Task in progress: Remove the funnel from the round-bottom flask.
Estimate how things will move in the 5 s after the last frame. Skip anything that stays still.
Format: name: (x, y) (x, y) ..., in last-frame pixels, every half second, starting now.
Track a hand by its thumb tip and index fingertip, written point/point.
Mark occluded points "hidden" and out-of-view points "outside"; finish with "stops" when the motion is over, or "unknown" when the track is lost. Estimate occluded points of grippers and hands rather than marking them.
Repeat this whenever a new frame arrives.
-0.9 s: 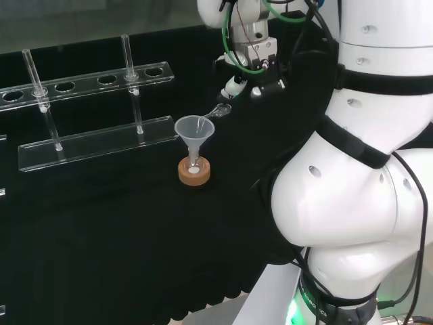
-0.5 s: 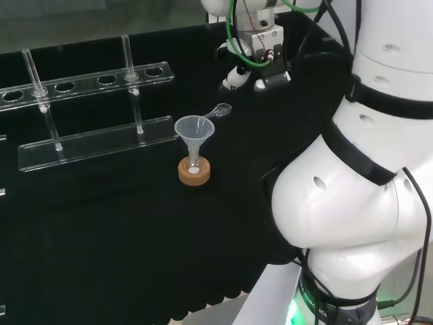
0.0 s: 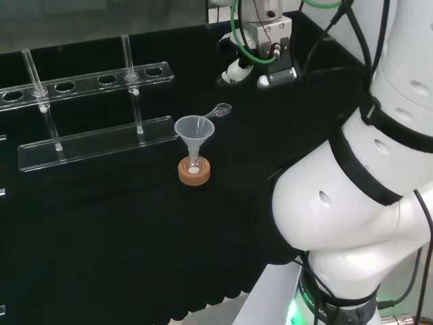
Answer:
translucent plastic funnel: (194, 135) (194, 135) (194, 135) (194, 135) (194, 135) (194, 135) (194, 135) (196, 134) (195, 134) (190, 133) (188, 122)
white five-fingered robot hand: (220, 82)/(220, 46) (208, 87)/(208, 51) (185, 105)/(187, 66) (182, 118)/(183, 79) (181, 131)/(181, 92) (185, 139)/(180, 100) (188, 144)/(179, 106) (191, 149)/(184, 115) (191, 151)/(188, 123) (187, 150)/(187, 128) (186, 140)/(186, 120)

